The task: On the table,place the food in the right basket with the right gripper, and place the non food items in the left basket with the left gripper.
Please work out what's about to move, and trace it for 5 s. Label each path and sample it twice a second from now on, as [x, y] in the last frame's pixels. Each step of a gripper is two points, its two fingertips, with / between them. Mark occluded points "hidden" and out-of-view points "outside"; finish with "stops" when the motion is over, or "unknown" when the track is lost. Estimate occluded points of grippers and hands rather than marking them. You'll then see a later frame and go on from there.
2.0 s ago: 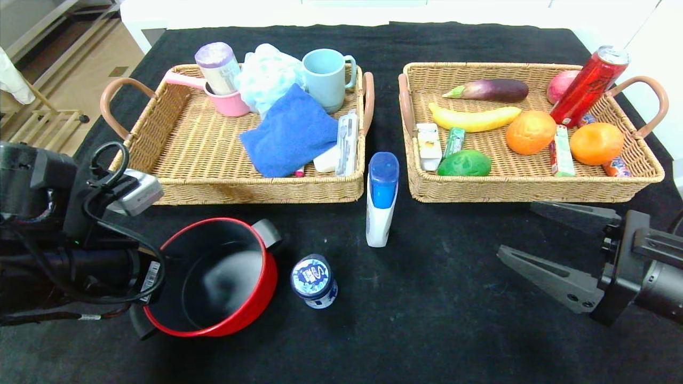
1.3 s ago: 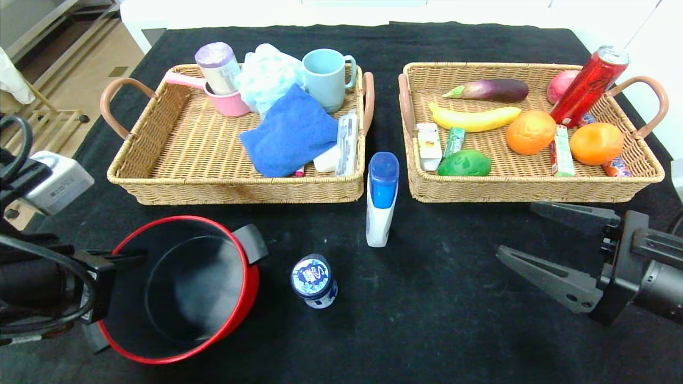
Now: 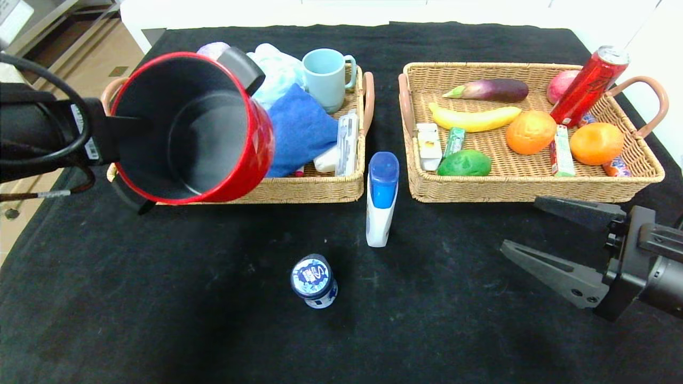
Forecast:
red pot: [191, 129] [191, 87] [195, 90] [202, 109] [209, 131] stops
left gripper: [148, 133]/[152, 125] [152, 96]/[156, 88] [163, 97]/[166, 89] [173, 107]/[178, 96] [181, 117]/[189, 102] [226, 160]/[265, 166] [268, 196]/[334, 220] [295, 195]/[362, 218] [322, 195]/[389, 215] [344, 194]/[411, 212] [347, 192]/[410, 207]
right gripper: [502, 245]/[535, 201] [506, 239]/[539, 197] [509, 234]/[543, 192] [511, 232]/[545, 190] [513, 230]/[547, 189] [516, 225]/[551, 185] [519, 221]/[554, 182] stops

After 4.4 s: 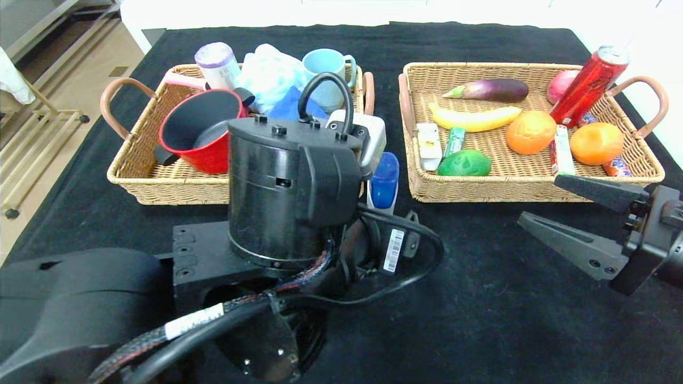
white shampoo bottle with blue cap: [381, 199] hidden hidden hidden hidden hidden hidden hidden [365, 128] [325, 96] [285, 88]
left gripper: [344, 194]/[411, 213] [347, 192]/[410, 208] [349, 190]/[409, 203] [353, 188]/[407, 198] [363, 191]/[399, 198] [368, 193]/[396, 198] [364, 178]/[392, 183] [358, 155]/[388, 161] [353, 132]/[384, 138] [313, 98]/[347, 104] [273, 90]/[306, 97]

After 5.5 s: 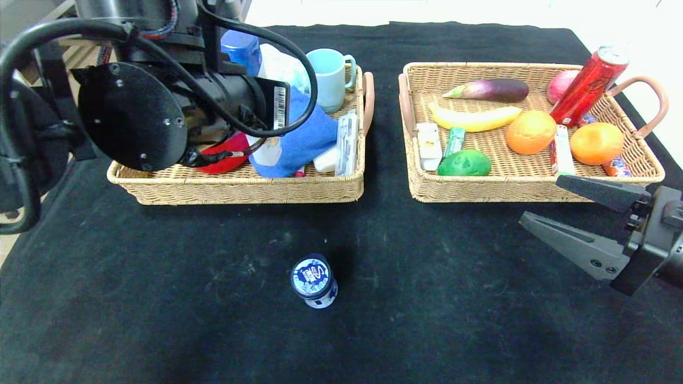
white shampoo bottle with blue cap: [254, 97] [262, 106] [269, 113] [275, 119] [285, 131] [301, 151] [308, 161] stops
left gripper: [242, 97]/[271, 105] [250, 104]/[277, 111] [253, 106]/[288, 116] [255, 106]/[299, 122] [256, 101]/[306, 121] [255, 87]/[307, 111] [259, 112]/[314, 140] [269, 172]/[326, 202] [274, 226]/[333, 258] [275, 258]/[333, 288] [284, 262]/[332, 288]

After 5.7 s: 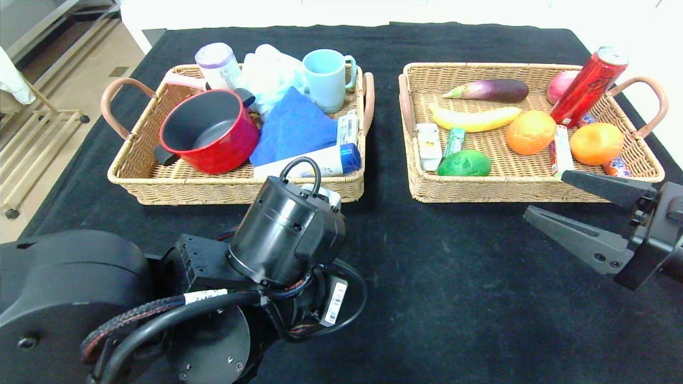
left gripper: [296, 269]/[332, 288] [306, 264]/[343, 282] [316, 259]/[354, 277] [345, 249]/[383, 266] [409, 227]/[446, 245] [418, 231]/[454, 249] [427, 234]/[463, 253] [434, 237]/[472, 258] [410, 235]/[476, 269] [344, 261]/[415, 298] [267, 233]/[331, 268]
right gripper: [524, 212]/[561, 175] [538, 210]/[573, 173] [551, 207]/[585, 170] [573, 195]/[608, 164] [610, 164]/[653, 149] outside outside outside [658, 141]/[680, 127] [623, 177]/[655, 160] [577, 218]/[610, 195]

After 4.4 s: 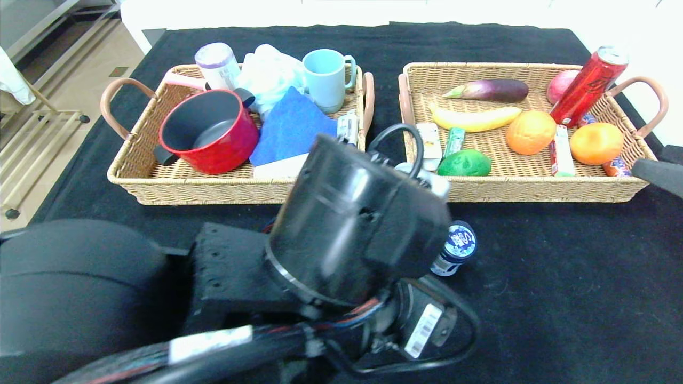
small blue gum jar: [451, 249] [451, 249] [451, 249] [451, 249] [451, 249] [451, 249] [448, 250] [445, 251] [447, 250] [461, 216] [472, 149]
left gripper: [361, 267]/[432, 304] [280, 238]/[345, 273] [228, 223]/[288, 257] [198, 218]/[256, 255] [192, 213]/[251, 252] [189, 212]/[248, 253] [188, 214]/[247, 255] [187, 216]/[247, 257] [193, 220]/[251, 262] [195, 221]/[253, 265] [195, 222]/[253, 268]
right gripper: [632, 169]/[664, 153] [589, 213]/[618, 190] [528, 226]/[566, 208] [473, 217]/[476, 210] [434, 228]/[433, 219] [411, 248]/[407, 234] [417, 253]/[415, 238] [425, 256]/[424, 241] [428, 255]/[427, 241] [437, 221]/[435, 210] [448, 145]/[447, 133]

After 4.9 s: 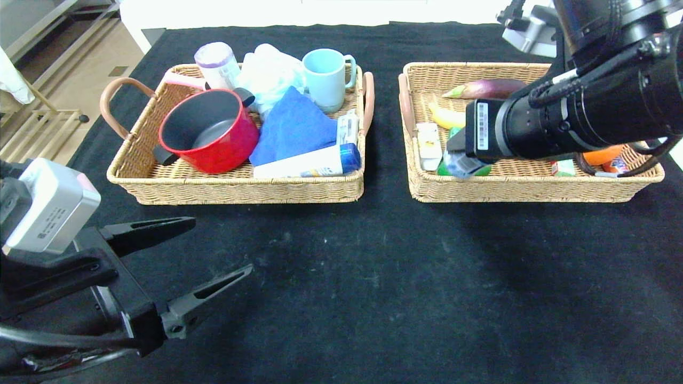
small blue gum jar: [472, 149] hidden hidden [452, 121] [452, 120] [451, 119] [450, 119] [446, 119] [441, 119] stops
left gripper: [195, 222]/[253, 268] [196, 222]/[253, 268] [197, 223]/[253, 268] [198, 222]/[254, 268] [199, 224]/[255, 269] [201, 226]/[257, 272] [203, 227]/[258, 273] [166, 232]/[228, 278] [123, 238]/[194, 284] [89, 243]/[166, 289] outside
right gripper: [448, 154]/[446, 143] [447, 120]/[449, 107] [444, 102]/[448, 86] [438, 115]/[440, 97] [439, 126]/[438, 101] [442, 143]/[441, 116] [445, 163]/[442, 145] [497, 201]/[513, 177] [558, 243]/[594, 209] [606, 276]/[660, 235] outside

